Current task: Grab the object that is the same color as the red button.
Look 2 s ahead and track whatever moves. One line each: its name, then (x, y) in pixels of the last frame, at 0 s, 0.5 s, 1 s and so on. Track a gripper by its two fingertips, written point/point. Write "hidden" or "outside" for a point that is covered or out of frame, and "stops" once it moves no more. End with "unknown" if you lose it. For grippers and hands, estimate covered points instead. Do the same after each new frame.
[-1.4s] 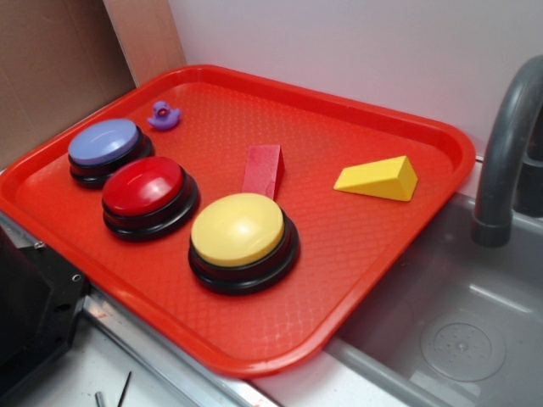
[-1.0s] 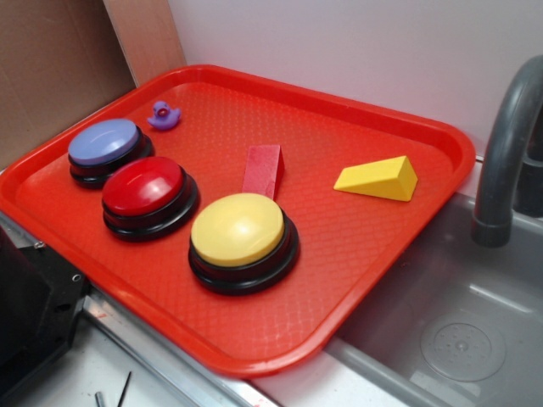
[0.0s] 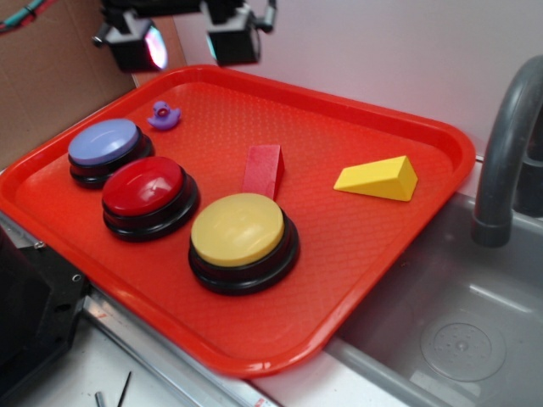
red wedge block: (264, 174) (264, 174) (264, 174) (261, 137) (259, 100)
robot's right gripper: (160, 72)/(236, 64) (212, 127)/(280, 126) (234, 169)/(297, 172) (249, 173)/(296, 176) (246, 124)/(293, 132)

